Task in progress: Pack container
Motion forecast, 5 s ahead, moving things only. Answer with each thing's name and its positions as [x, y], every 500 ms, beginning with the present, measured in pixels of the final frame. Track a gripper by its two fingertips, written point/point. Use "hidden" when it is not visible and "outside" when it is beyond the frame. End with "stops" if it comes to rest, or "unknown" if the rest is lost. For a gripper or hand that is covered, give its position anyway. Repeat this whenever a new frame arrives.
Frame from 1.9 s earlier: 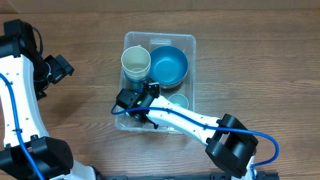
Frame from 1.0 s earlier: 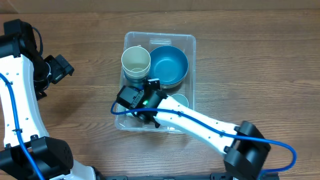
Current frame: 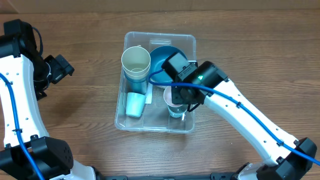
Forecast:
small pink cup: [174, 96] [176, 101] [177, 102] [177, 102] [177, 102] [177, 102] [177, 102] hidden hidden [177, 102] hidden
robot's right gripper: [185, 97]/[185, 97] [184, 101]/[188, 101] [178, 100]/[189, 99] [147, 115]/[159, 108] [138, 127]/[149, 107] [134, 130]/[135, 109] [136, 131]/[140, 108] [130, 126]/[136, 103] [134, 115]/[139, 101] [132, 115]/[137, 100] [130, 115]/[135, 98]

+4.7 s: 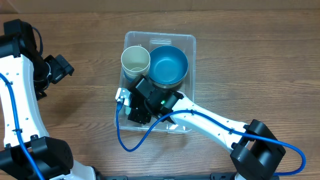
robot's right gripper: [131, 116]/[136, 99] [131, 115]/[137, 98] [132, 109]/[138, 97] [134, 106]/[142, 92] [139, 101]/[143, 96] [137, 90]/[138, 90] [142, 81]/[142, 81] [139, 83]/[145, 78] [142, 80]/[154, 72] [209, 49]/[229, 52] [247, 43]/[269, 57]

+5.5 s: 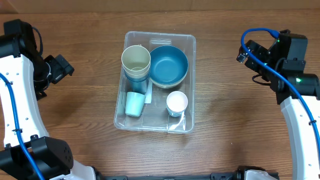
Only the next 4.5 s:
robot's left gripper: [48, 94]/[71, 75] [48, 94]/[71, 75] [48, 94]/[71, 75] [48, 94]/[71, 75] [48, 94]/[71, 75] [52, 52]/[85, 46] [62, 97]/[93, 94] [71, 110]/[100, 107] [74, 112]/[101, 109] [74, 112]/[101, 109]
robot's right gripper: [241, 48]/[262, 62] [241, 79]/[271, 80] [227, 110]/[252, 110] [225, 112]/[250, 111] stops

